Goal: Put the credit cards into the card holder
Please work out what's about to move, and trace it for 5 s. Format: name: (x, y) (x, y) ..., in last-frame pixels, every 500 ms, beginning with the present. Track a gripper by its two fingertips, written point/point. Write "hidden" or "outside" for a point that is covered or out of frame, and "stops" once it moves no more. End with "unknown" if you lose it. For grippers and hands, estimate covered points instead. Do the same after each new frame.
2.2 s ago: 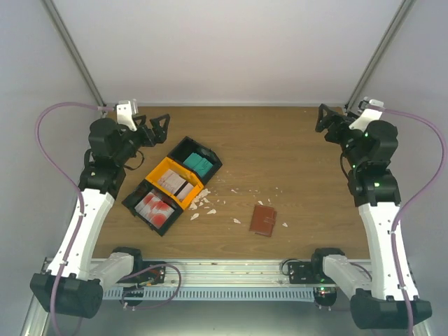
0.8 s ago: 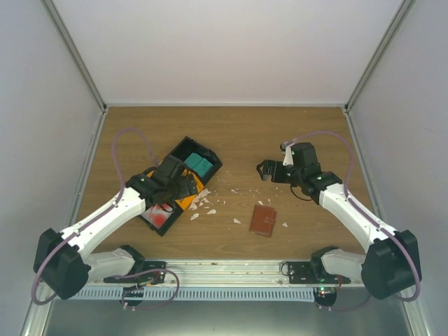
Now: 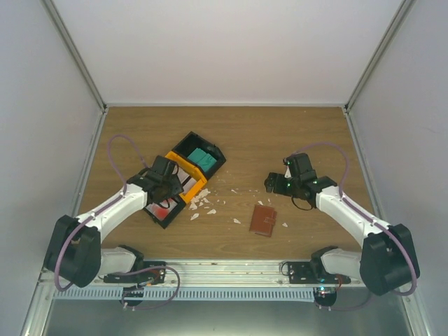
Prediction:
black and yellow three-bin card tray: (182, 178) (189, 163) stops
brown leather card holder: (263, 220) (263, 220) (261, 220) (258, 220) (251, 223) (259, 212) (277, 186) (265, 198) (265, 204) (265, 198) (265, 192)
robot's left gripper: (165, 192)/(179, 185) (175, 171)/(191, 165) (197, 172)/(213, 169) (238, 203)/(245, 206) (239, 213)/(244, 214) (238, 209)/(245, 211) (218, 170)/(232, 171) (202, 159)/(218, 158) (220, 170)/(235, 171) (240, 171)/(253, 173) (246, 170)/(259, 172)
robot's right gripper: (265, 182)/(285, 187) (275, 202)/(291, 207) (266, 216)/(277, 219) (259, 213)/(269, 216) (251, 212)/(258, 215) (257, 206)/(259, 206) (282, 174)/(284, 174) (246, 192)/(260, 188) (237, 215)/(249, 211) (248, 211)/(261, 211) (271, 200)/(279, 202)

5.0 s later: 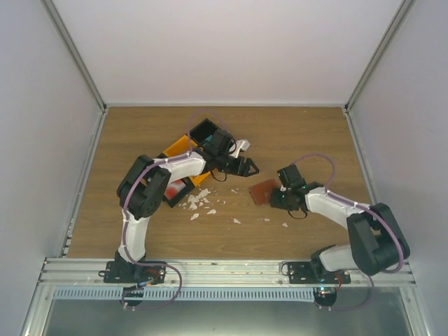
brown leather card holder: (265, 192) (259, 191) (253, 191) (251, 191) (251, 188) (250, 187) (249, 187) stops
robot's left gripper: (246, 170)/(259, 172) (241, 178)/(253, 179) (228, 188)/(243, 187) (237, 195)/(248, 193) (242, 193)/(250, 191) (244, 193)/(251, 190) (246, 194)/(248, 194) stops
robot's right gripper: (271, 200)/(279, 202) (264, 187)/(271, 188) (263, 185)/(272, 186) (259, 196)/(265, 197) (257, 192)/(261, 193) (255, 192)/(259, 192) (257, 192)/(265, 192) (245, 184)/(259, 183) (263, 188)/(275, 188) (256, 186)/(265, 186) (258, 190)/(259, 190)

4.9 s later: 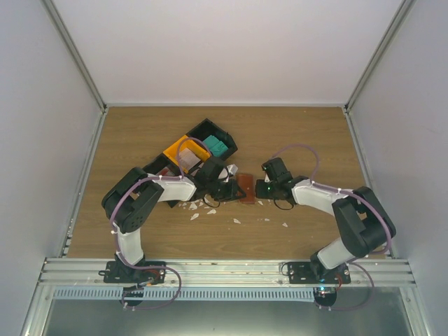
brown leather card holder: (246, 189) (249, 190) (248, 187) (249, 186) (253, 187) (255, 188) (257, 187) (263, 188) (266, 188) stops
robot's left gripper: (243, 195)/(245, 195) (236, 194)/(247, 192) (234, 184)/(247, 183) (235, 185)/(244, 184) (242, 192)/(249, 191) (244, 192)/(250, 191) (258, 188)/(263, 188) (257, 190)/(261, 190) (266, 187)/(272, 187) (273, 192)/(278, 193) (272, 192)/(277, 192)
robot's right gripper: (257, 190)/(260, 190) (263, 187)/(264, 187) (257, 179)/(258, 179) (265, 180)/(265, 180) (278, 183)/(278, 183) (279, 190)/(280, 190) (276, 177)/(281, 178) (266, 176)/(270, 177) (269, 172)/(281, 173) (272, 178)/(274, 178) (276, 192)/(279, 192)

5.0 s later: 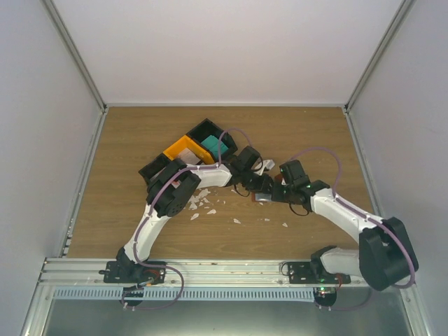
brown leather card holder: (270, 188) (266, 188) (259, 187) (255, 188) (253, 188) stops
robot's left gripper: (273, 192)/(278, 192) (258, 191)/(263, 191) (242, 190)/(248, 189) (239, 189)/(244, 188) (231, 187)/(236, 186) (233, 189)/(238, 188) (236, 190)/(242, 189) (238, 189)/(243, 187) (243, 188)/(248, 186) stops
robot's right gripper: (275, 192)/(277, 192) (269, 191)/(284, 192) (256, 189)/(271, 189) (250, 195)/(264, 195) (243, 191)/(261, 187) (245, 191)/(257, 189) (252, 190)/(257, 189) stops

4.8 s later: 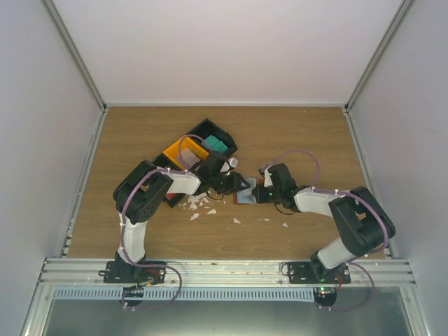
brown leather card holder: (254, 191) (253, 192) (252, 193) (252, 194) (252, 193) (253, 197) (254, 205) (254, 210) stops
robot's left gripper: (242, 188)/(248, 186) (243, 188)/(250, 186) (245, 190)/(252, 187) (245, 190)/(252, 187) (247, 190)/(255, 187) (251, 191)/(259, 190) (252, 200)/(259, 199) (256, 200)/(263, 199) (249, 194)/(258, 194) (239, 202)/(250, 202) (242, 206)/(250, 206)
robot's right gripper: (253, 192)/(255, 192) (251, 194)/(254, 194) (250, 195)/(254, 195) (256, 193)/(266, 193) (264, 199)/(270, 200) (263, 198)/(270, 199) (263, 197)/(269, 198) (263, 198)/(272, 199) (257, 204)/(268, 203) (258, 214)/(267, 213) (257, 212)/(267, 211)

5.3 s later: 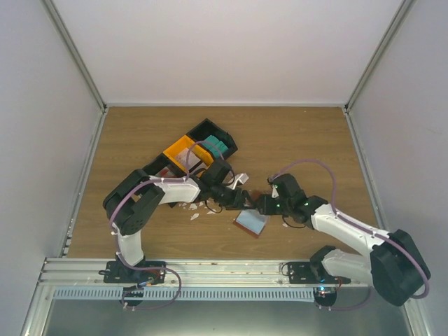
brown leather card holder: (256, 213) (257, 213) (257, 213) (257, 213) (256, 212) (257, 208) (258, 203) (264, 200) stops
robot's left gripper: (247, 208)/(255, 207) (254, 205)/(261, 203) (255, 202)/(262, 201) (250, 198)/(259, 198) (225, 223)/(241, 220) (244, 228)/(257, 220) (242, 214)/(249, 210) (246, 191)/(250, 189) (242, 176)/(253, 176) (211, 154)/(227, 155) (193, 160)/(204, 162)
robot's right gripper: (255, 203)/(267, 203) (262, 191)/(276, 192) (261, 196)/(267, 196) (257, 212)/(265, 212) (255, 204)/(264, 207) (257, 200)/(267, 203) (259, 201)/(268, 203) (259, 205)/(265, 207) (261, 197)/(275, 199) stops

